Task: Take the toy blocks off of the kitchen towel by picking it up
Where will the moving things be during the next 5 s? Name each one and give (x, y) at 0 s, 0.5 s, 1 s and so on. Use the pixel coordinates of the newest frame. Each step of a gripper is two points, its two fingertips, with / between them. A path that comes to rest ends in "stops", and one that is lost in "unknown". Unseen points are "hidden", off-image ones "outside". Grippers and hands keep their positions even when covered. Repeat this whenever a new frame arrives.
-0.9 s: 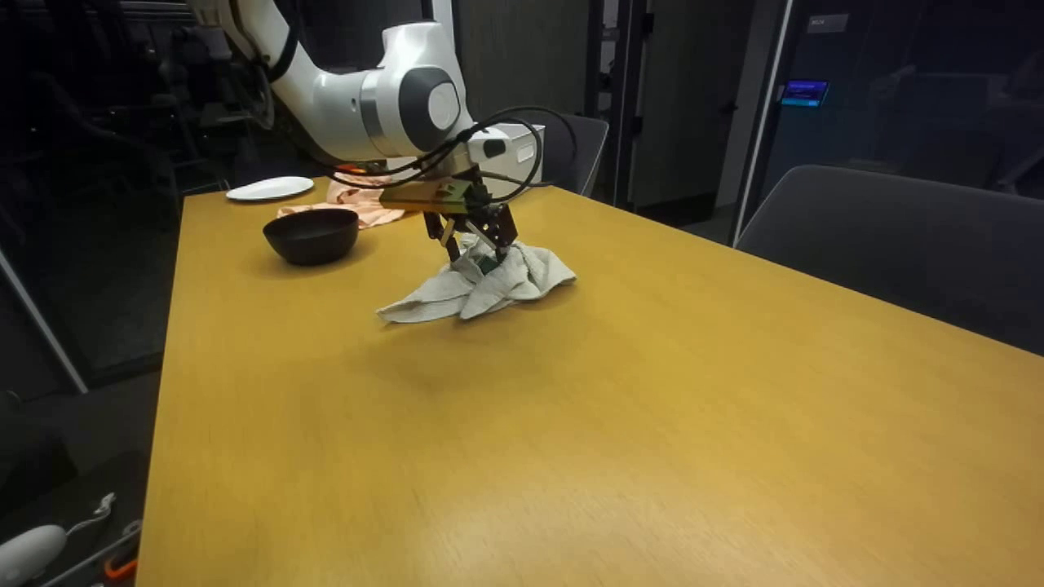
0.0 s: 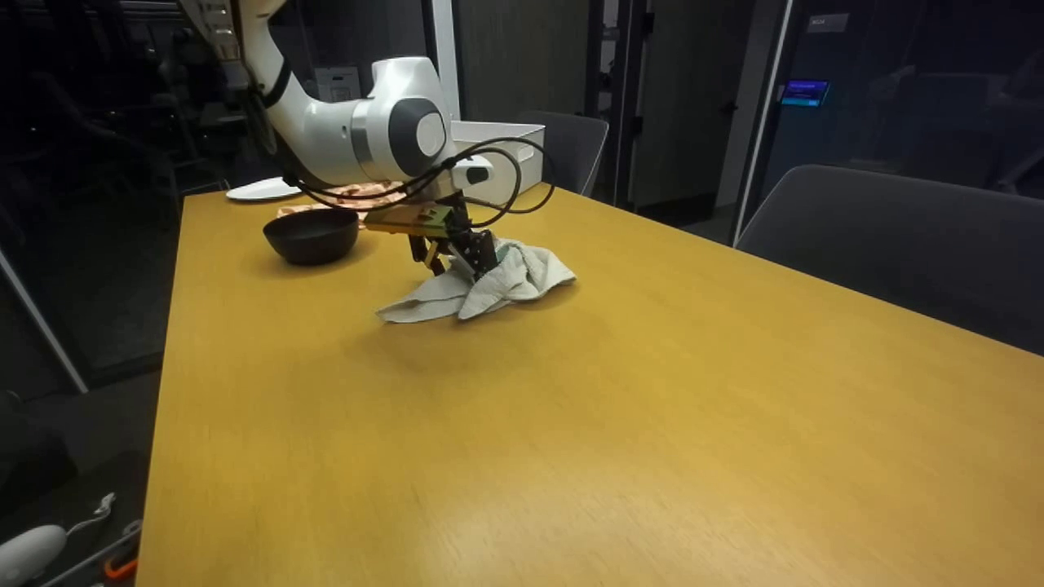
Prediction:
white kitchen towel: (486, 282) (506, 272) (526, 261) (545, 250) (545, 235) (546, 195) (564, 143) (545, 185) (534, 254) (533, 322) (543, 346)
orange round block: hidden hidden hidden (582, 267) hidden (597, 290) stops
tall green block: hidden hidden hidden (576, 258) hidden (607, 269) stops
gripper: (481, 288)/(444, 284) (479, 278)/(466, 277) (518, 252)/(510, 253) (546, 188)/(538, 191) (543, 158)/(536, 161) (561, 98)/(555, 101) (580, 11)/(574, 15) (562, 73)/(557, 75) (550, 146)/(547, 147) (526, 257)/(522, 256) (528, 312)/(523, 309)

